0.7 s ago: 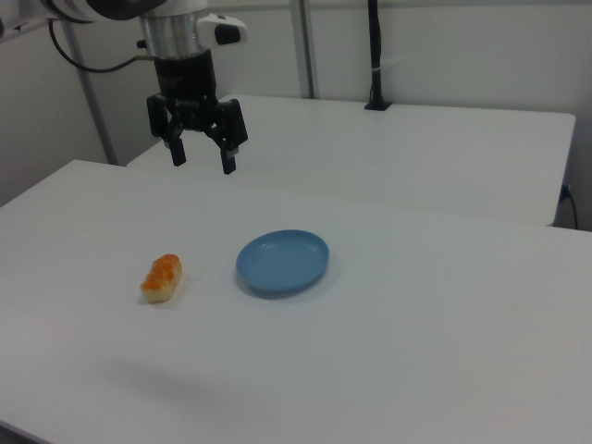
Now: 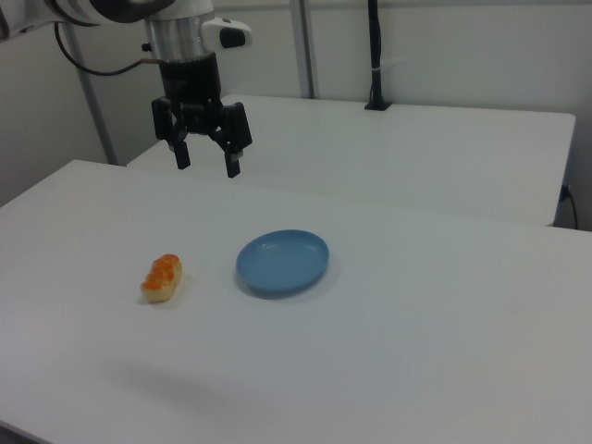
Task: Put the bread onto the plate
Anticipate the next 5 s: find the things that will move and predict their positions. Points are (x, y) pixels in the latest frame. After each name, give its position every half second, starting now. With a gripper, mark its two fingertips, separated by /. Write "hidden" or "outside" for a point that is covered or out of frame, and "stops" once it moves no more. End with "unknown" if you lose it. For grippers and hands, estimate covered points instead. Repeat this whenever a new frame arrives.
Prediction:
golden bread roll: (162, 277) (162, 277) (162, 277) (162, 277) (162, 277) (162, 277) (175, 266) (190, 254) (204, 242) (244, 248) (284, 256)
black robot gripper: (184, 167)/(234, 176) (176, 171)/(224, 178) (169, 174)/(214, 181) (161, 178)/(204, 183) (148, 217)/(190, 220) (134, 257)/(176, 257) (152, 251)/(188, 253) (173, 242)/(203, 245) (193, 232)/(217, 237) (228, 238)/(255, 240) (263, 245)/(293, 244)

